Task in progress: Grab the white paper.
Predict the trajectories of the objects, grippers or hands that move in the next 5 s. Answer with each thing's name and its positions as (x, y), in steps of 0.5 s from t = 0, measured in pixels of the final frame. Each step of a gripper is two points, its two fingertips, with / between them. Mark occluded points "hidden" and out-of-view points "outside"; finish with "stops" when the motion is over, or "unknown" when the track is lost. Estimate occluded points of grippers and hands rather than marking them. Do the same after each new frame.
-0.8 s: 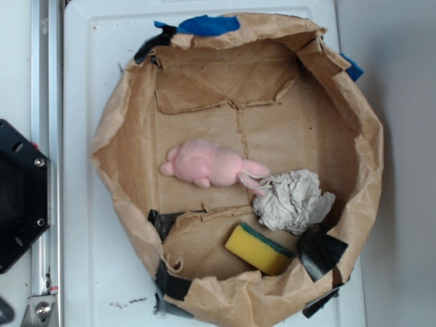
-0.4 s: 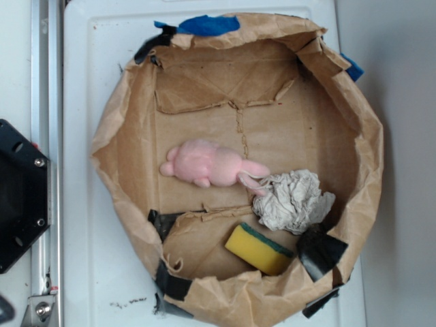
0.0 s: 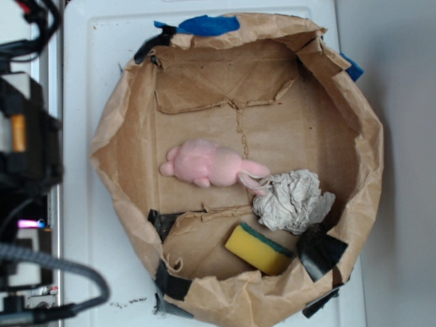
robot's right gripper: (24, 136)/(26, 248) (114, 150)/(121, 254) (197, 171)/(206, 269) (276, 165)/(279, 257) (310, 131)/(305, 207) (308, 121)/(304, 185) (311, 152)/(308, 212) (311, 160)/(307, 221) (310, 170)/(302, 231) (299, 183)/(289, 242) (292, 189)/(283, 245)

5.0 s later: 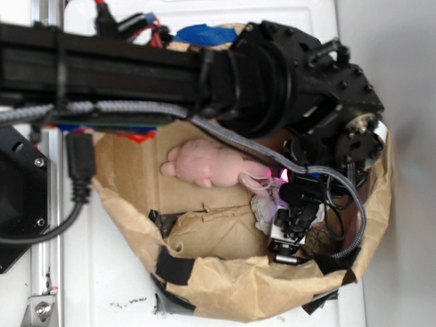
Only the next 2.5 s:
crumpled white paper: (288, 206) (288, 205) (287, 205) (263, 198) (224, 182) (193, 168)
pink plush bunny: (214, 166) (214, 166) (214, 166) (204, 157) (217, 151) (233, 147)
robot's right gripper: (292, 189)/(283, 245) (292, 186)/(286, 234) (289, 190)/(284, 228) (276, 181)/(273, 221) (230, 165)/(232, 207) (208, 132)/(212, 180)

